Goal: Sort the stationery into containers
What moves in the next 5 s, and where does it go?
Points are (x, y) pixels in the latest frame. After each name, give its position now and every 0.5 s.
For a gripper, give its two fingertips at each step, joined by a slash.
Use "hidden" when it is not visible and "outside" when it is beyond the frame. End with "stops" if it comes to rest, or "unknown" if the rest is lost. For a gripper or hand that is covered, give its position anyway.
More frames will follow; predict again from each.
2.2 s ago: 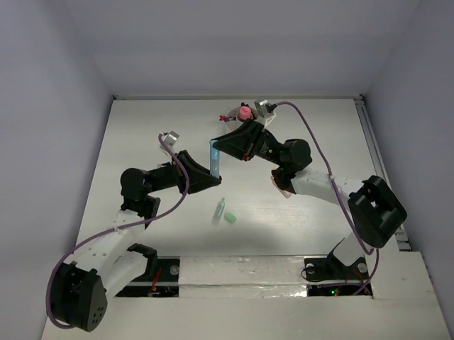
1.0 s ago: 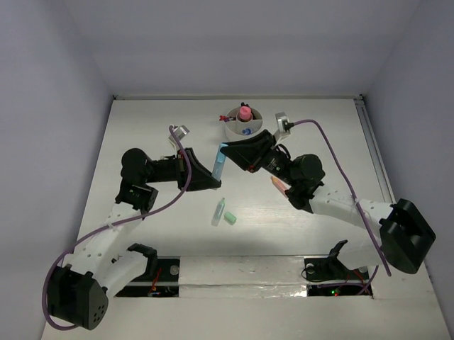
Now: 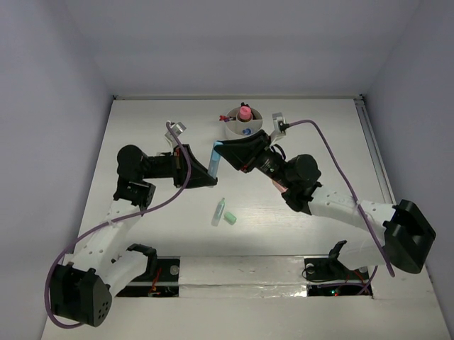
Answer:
blue highlighter: (214, 165) (207, 158) (205, 159) (205, 160) (206, 162) (207, 163) (207, 162) (219, 144) (232, 123) (237, 118) (236, 122)
robot's left gripper: (217, 178)/(217, 179) (212, 171)/(213, 173) (211, 173)/(212, 174) (211, 172)/(212, 173) (212, 175)/(213, 176) (212, 175)/(213, 177) (211, 175)/(214, 179) (199, 170)/(212, 182) (182, 169)/(202, 178) stops
robot's right gripper: (212, 152)/(213, 149) (200, 167)/(204, 160) (203, 169)/(213, 159) (202, 170)/(209, 159) (204, 159)/(206, 148) (200, 157)/(200, 153) (199, 153)/(199, 152) (217, 129)/(218, 128) (227, 106)/(230, 105) (231, 109)/(235, 107) (230, 112)/(234, 109)

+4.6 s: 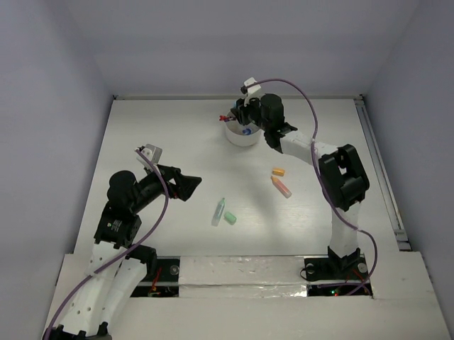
green highlighter: (219, 212) (219, 212) (219, 212) (219, 212) (218, 212) (216, 212) (210, 211) (206, 203) (198, 176) (187, 158) (181, 164)
robot's left gripper: (181, 169)/(201, 178) (181, 169)/(201, 178) (180, 168)/(200, 177) (178, 168)/(198, 177) (179, 170)/(194, 177) (178, 171)/(193, 178) (178, 171)/(194, 178) (173, 170)/(190, 176) stops
robot's right gripper: (231, 109)/(234, 107) (227, 115)/(236, 108) (236, 124)/(240, 122) (217, 181)/(227, 175) (214, 209)/(228, 202) (204, 213)/(216, 207) (202, 213)/(214, 207) (205, 206)/(208, 205) (196, 160)/(200, 159) (183, 148)/(187, 147) (176, 158)/(179, 156)

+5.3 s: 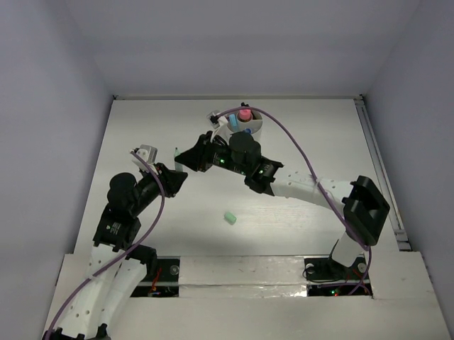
robot's right gripper: (175, 158)/(178, 157) (196, 168)/(205, 162) (228, 222)/(238, 215) (228, 228)/(231, 226) (226, 227)/(231, 223) (222, 216)/(233, 209) (223, 212)/(234, 205) (224, 212)/(235, 203) (224, 207)/(228, 203) (223, 195)/(227, 192) (197, 123)/(203, 122)

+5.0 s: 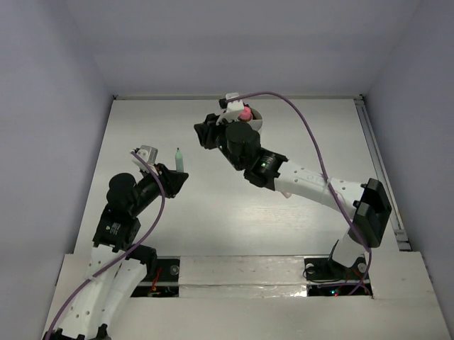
green cap: hidden (180, 128) (176, 135) (174, 139) (176, 144) (179, 142) (178, 142) (177, 147) (179, 151) (181, 156) (179, 156)
robot's right gripper: (197, 123)/(203, 122) (178, 117)/(183, 116) (173, 124)/(178, 122) (170, 131)/(175, 129) (172, 136)/(177, 135) (175, 134)/(180, 133) (174, 132)/(180, 130) (173, 137)/(178, 135) (172, 145)/(177, 143) (176, 153)/(181, 151) (174, 153)/(179, 151)

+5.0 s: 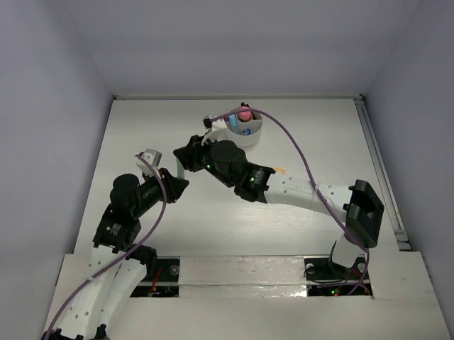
green highlighter: (180, 170) (178, 169) (184, 175) (185, 180) (185, 180) (201, 166) (223, 139) (234, 120) (233, 122) hidden (233, 127)
green cap: (179, 156) (177, 156) (184, 162) (187, 168) (187, 169) (203, 153) hidden hidden hidden hidden (230, 123)
robot's left gripper: (184, 179)/(187, 179) (182, 177)/(185, 178) (186, 182)/(189, 183) (187, 190)/(190, 191) (184, 188)/(188, 189) (173, 169)/(189, 172) (168, 164)/(192, 171) stops
robot's right gripper: (174, 153)/(179, 151) (172, 153)/(177, 152) (180, 159)/(185, 158) (184, 169)/(188, 168) (183, 168)/(187, 167) (194, 162)/(199, 161) (227, 105)/(233, 105) (230, 100)/(236, 98) (230, 100)/(235, 98) (231, 110)/(236, 108) (233, 107)/(249, 103)

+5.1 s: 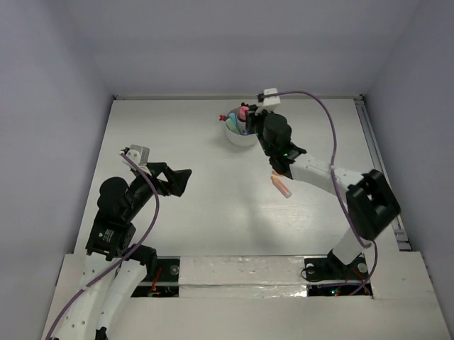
orange highlighter: (281, 187) (281, 187) (281, 187) (271, 188) (238, 191) (213, 176) (190, 161) (182, 160) stops
robot's left gripper: (167, 163)/(191, 169) (169, 165)/(193, 175) (172, 169)/(194, 181) (173, 169)/(195, 182) (178, 169)/(197, 179) (183, 170)/(199, 175) (184, 170)/(194, 173) (186, 171)/(192, 172) (183, 172)/(189, 173) (183, 174)/(186, 175) (184, 170)/(187, 171)
robot's right gripper: (247, 110)/(251, 109) (281, 161)/(291, 162) (274, 186)/(292, 185) (268, 191)/(275, 189) (234, 184)/(238, 182) (200, 162)/(203, 161) (187, 166)/(190, 165) (177, 164)/(180, 162) (174, 165)/(178, 163) (175, 168)/(179, 167) (198, 164)/(210, 161)

